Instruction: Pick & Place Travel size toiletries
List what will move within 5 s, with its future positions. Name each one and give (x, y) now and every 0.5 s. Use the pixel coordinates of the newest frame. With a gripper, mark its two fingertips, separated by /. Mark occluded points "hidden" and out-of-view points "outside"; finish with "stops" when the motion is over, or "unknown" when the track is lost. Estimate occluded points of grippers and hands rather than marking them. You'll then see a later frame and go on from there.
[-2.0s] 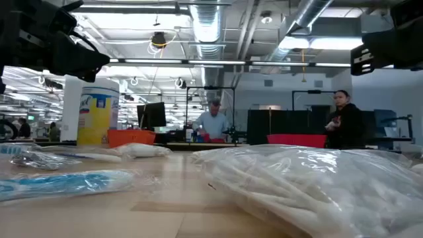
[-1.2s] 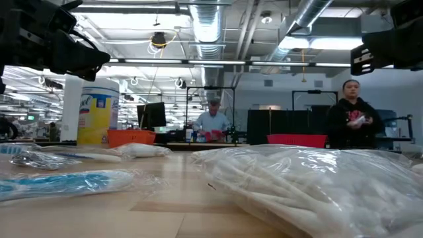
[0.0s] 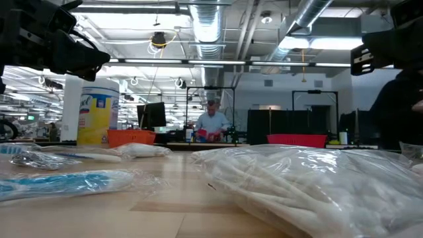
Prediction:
robot's left gripper: (109, 59)/(109, 59) (109, 59)/(109, 59) (109, 59)/(109, 59) (109, 59)/(109, 59) (110, 18)/(110, 18) outside outside outside outside outside outside
robot's right gripper: (363, 42)/(363, 42) (363, 42)/(363, 42) (363, 42)/(363, 42) (363, 42)/(363, 42) (363, 40)/(363, 40) outside outside outside outside outside (330, 21)/(330, 21)

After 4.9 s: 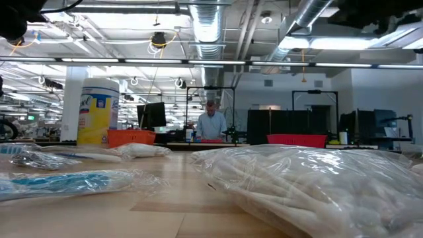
robot's left gripper: outside outside outside outside outside outside outside outside outside (193, 3)/(193, 2) (194, 10)/(194, 10)
robot's right gripper: (329, 20)/(329, 20) (330, 21)/(330, 21) (337, 29)/(337, 29) (341, 25)/(341, 25) (332, 5)/(332, 5) outside outside (277, 16)/(277, 16) (263, 41)/(263, 41) (271, 50)/(271, 50) (299, 83)/(299, 83)

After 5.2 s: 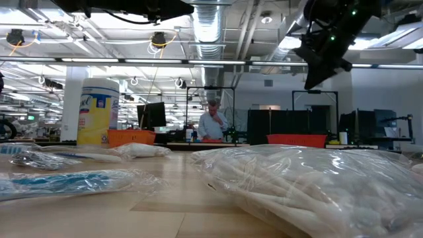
robot's left gripper: (194, 10)/(194, 10) (194, 10)/(194, 9) (194, 9)/(194, 9) (194, 10)/(194, 10) (194, 9)/(194, 9) (194, 9)/(194, 9) (194, 9)/(194, 9) (194, 9)/(194, 9) (194, 9)/(194, 9) (194, 9)/(194, 9) (185, 1)/(185, 1)
robot's right gripper: (306, 88)/(306, 88) (329, 113)/(329, 113) (332, 137)/(332, 137) (327, 144)/(327, 144) (320, 143)/(320, 143) (322, 145)/(322, 145) (320, 145)/(320, 145) (319, 154)/(319, 154) (296, 132)/(296, 132) (300, 113)/(300, 113) (317, 128)/(318, 128)

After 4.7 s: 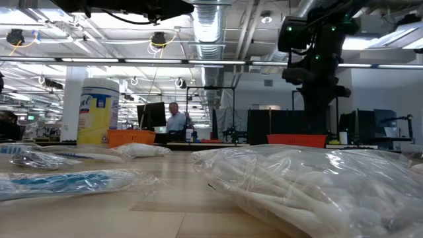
robot's left gripper: (194, 9)/(194, 9) outside outside outside stops
robot's right gripper: (307, 122)/(307, 122) (332, 127)/(340, 128) (311, 129)/(334, 134) (310, 144)/(328, 147) (305, 152)/(323, 156) (340, 152)/(350, 154) (314, 143)/(325, 143) (324, 147)/(343, 143) (329, 157)/(346, 155) (331, 161)/(338, 160) (344, 137)/(348, 137)

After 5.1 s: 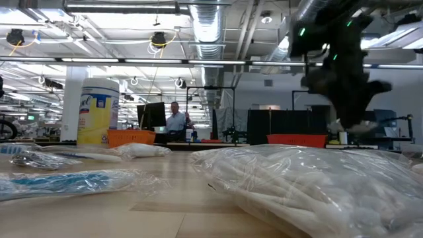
robot's right gripper: (348, 126)/(352, 126) outside outside outside outside outside outside outside outside outside outside

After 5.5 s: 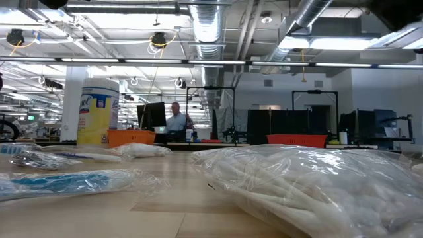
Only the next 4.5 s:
robot's left gripper: outside outside outside outside outside outside (202, 3)/(202, 3) (184, 51)/(184, 51) (162, 82)/(163, 82) (144, 113)/(144, 113)
robot's right gripper: outside (318, 11)/(328, 41) outside/(227, 7) outside/(208, 3) outside/(227, 14) outside outside outside/(262, 2) stops

